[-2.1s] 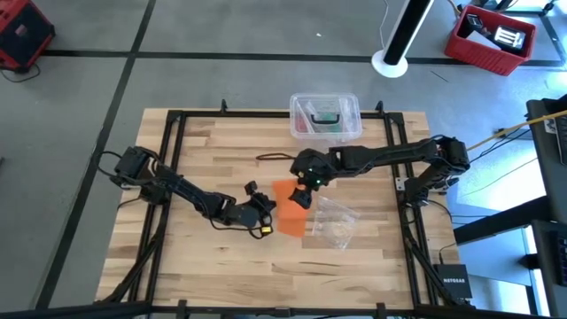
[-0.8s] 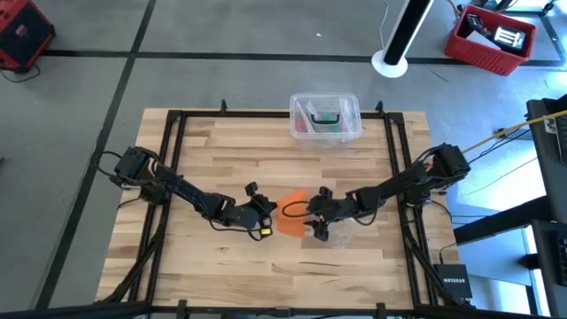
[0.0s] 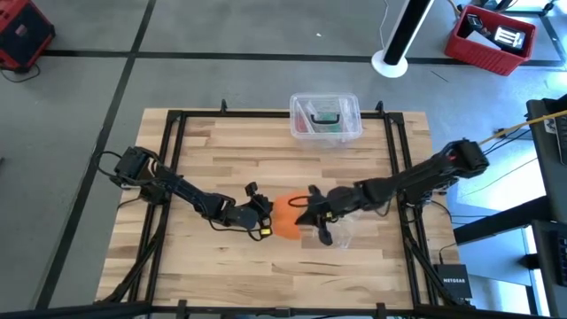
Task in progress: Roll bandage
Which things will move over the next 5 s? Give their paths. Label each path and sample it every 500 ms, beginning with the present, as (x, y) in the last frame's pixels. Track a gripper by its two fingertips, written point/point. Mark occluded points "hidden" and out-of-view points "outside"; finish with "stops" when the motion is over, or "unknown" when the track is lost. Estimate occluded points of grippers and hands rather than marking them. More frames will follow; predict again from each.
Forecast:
orange bandage: (288, 215) (286, 191) (290, 197) (290, 206) (288, 203) (286, 200) (285, 198) (288, 198) stops
robot's left gripper: (279, 205)/(279, 205) (277, 214)/(277, 214) (277, 220)/(277, 220) (276, 221)/(276, 221) (267, 197)/(267, 197) (268, 195)/(268, 195) (267, 213)/(267, 213) (272, 221)/(272, 221) (270, 192)/(270, 192) stops
robot's right gripper: (295, 223)/(295, 223) (293, 163)/(293, 162) (300, 175)/(303, 162) (322, 203)/(321, 186) (303, 210)/(303, 192) (298, 197)/(298, 184) (290, 178)/(290, 177) (289, 172)/(289, 172) (292, 185)/(292, 185) (294, 187)/(295, 178) (319, 183)/(320, 165)

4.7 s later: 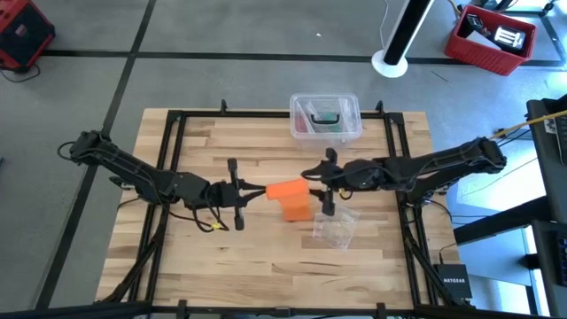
robot's left gripper: (269, 189)/(269, 189) (269, 190)/(269, 190) (269, 192)/(269, 192) (269, 191)/(270, 192) (270, 186)/(270, 193) (270, 186)/(270, 193) (270, 185)/(270, 193) (266, 177)/(268, 187) (268, 183)/(269, 193) (269, 191)/(269, 192) (269, 186)/(269, 186)
robot's right gripper: (301, 189)/(303, 174) (317, 183)/(317, 164) (304, 192)/(303, 173) (304, 191)/(303, 171) (300, 194)/(299, 175) (300, 193)/(299, 173) (299, 191)/(299, 172) (300, 191)/(299, 172) (300, 192)/(299, 172) (301, 192)/(300, 172) (325, 185)/(326, 167)

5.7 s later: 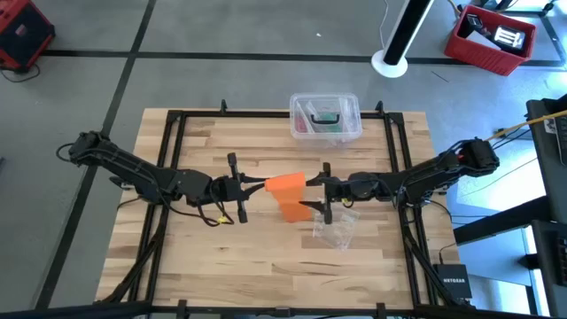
orange bandage: (289, 194) (289, 197) (281, 182) (277, 177) (270, 179) (255, 192) (242, 210) (249, 201) (274, 171) (283, 185) (287, 198)
robot's left gripper: (270, 182)/(270, 182) (270, 185)/(270, 185) (257, 163)/(257, 164) (255, 167)/(255, 168) (242, 169)/(242, 169) (233, 173)/(233, 174) (214, 204)/(213, 205) (223, 192)/(223, 192) (245, 146)/(245, 146) (262, 148)/(262, 148) (273, 172)/(273, 172)
robot's right gripper: (299, 201)/(299, 185) (291, 200)/(291, 188) (285, 199)/(285, 188) (285, 200)/(285, 188) (288, 200)/(288, 199) (288, 198)/(288, 197) (287, 198)/(287, 198) (288, 198)/(288, 198) (292, 207)/(292, 207) (292, 224)/(292, 224) (296, 216)/(296, 215)

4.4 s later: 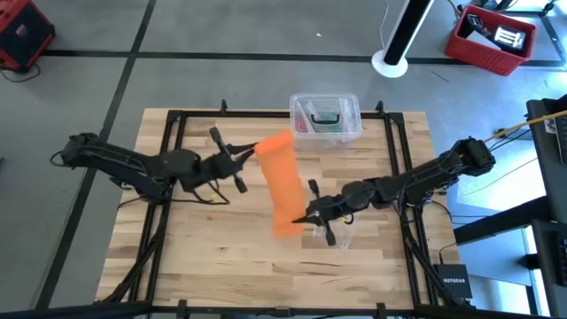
orange bandage: (282, 182) (287, 197) (287, 195) (282, 180) (281, 191) (283, 206) (283, 209) (283, 202) (283, 197) (283, 191) (284, 192)
robot's left gripper: (259, 145)/(259, 145) (272, 167)/(272, 167) (273, 184)/(273, 184) (277, 206)/(277, 206) (272, 211)/(272, 211) (274, 217)/(274, 217) (276, 214)/(276, 215) (267, 193)/(267, 194) (267, 190)/(267, 190) (265, 192)/(265, 193) (263, 163)/(263, 163)
robot's right gripper: (292, 222)/(292, 222) (294, 221)/(294, 221) (291, 177)/(291, 177) (280, 148)/(280, 145) (281, 173)/(285, 157) (284, 188)/(290, 174) (313, 195)/(311, 176) (307, 207)/(304, 187) (289, 202)/(289, 187) (289, 197)/(288, 195) (292, 230)/(292, 229)

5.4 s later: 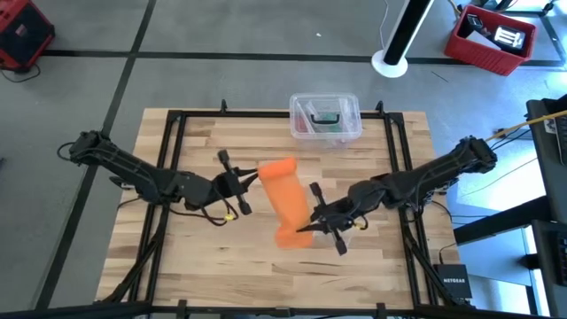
orange bandage: (287, 201) (283, 192) (283, 184) (285, 190) (288, 200) (290, 210) (292, 221) (292, 194) (290, 188) (292, 191) (294, 192)
robot's left gripper: (263, 169)/(263, 169) (266, 186)/(266, 186) (272, 204)/(272, 204) (275, 210)/(276, 210) (279, 218)/(279, 219) (285, 224)/(285, 224) (283, 221)/(283, 221) (278, 190)/(278, 190) (280, 184)/(280, 185) (280, 188)/(280, 189) (281, 189)/(281, 190)
robot's right gripper: (296, 231)/(296, 231) (286, 182)/(286, 182) (276, 162)/(277, 158) (281, 180)/(285, 164) (289, 193)/(294, 177) (297, 191)/(300, 173) (315, 195)/(313, 175) (316, 201)/(316, 181) (301, 193)/(302, 176) (303, 194)/(302, 182) (296, 192)/(295, 180)

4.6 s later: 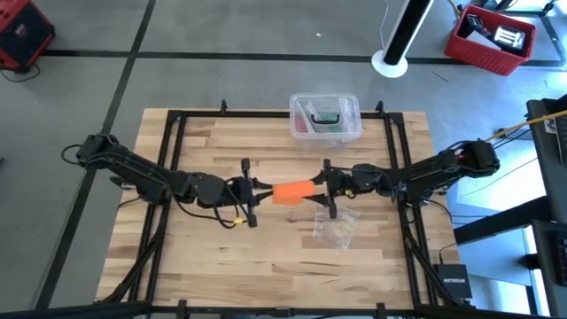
orange bandage: (292, 191) (294, 193) (293, 198) (295, 204) (294, 197) (292, 176) (292, 178) (294, 180) (295, 183) (295, 193) (294, 197)
robot's left gripper: (280, 189)/(280, 189) (281, 191)/(281, 191) (276, 206)/(276, 206) (275, 219)/(275, 220) (275, 196)/(275, 197) (277, 173)/(277, 174) (279, 178)/(279, 179) (278, 176)/(278, 177) (276, 158)/(276, 158) (281, 172)/(281, 172) (281, 199)/(281, 199)
robot's right gripper: (302, 196)/(301, 185) (293, 191)/(292, 180) (304, 173)/(304, 173) (307, 166)/(307, 166) (300, 179)/(300, 178) (300, 184)/(300, 176) (300, 186)/(301, 173) (293, 191)/(293, 190) (297, 225)/(297, 225) (291, 226)/(291, 225) (291, 184)/(291, 183)

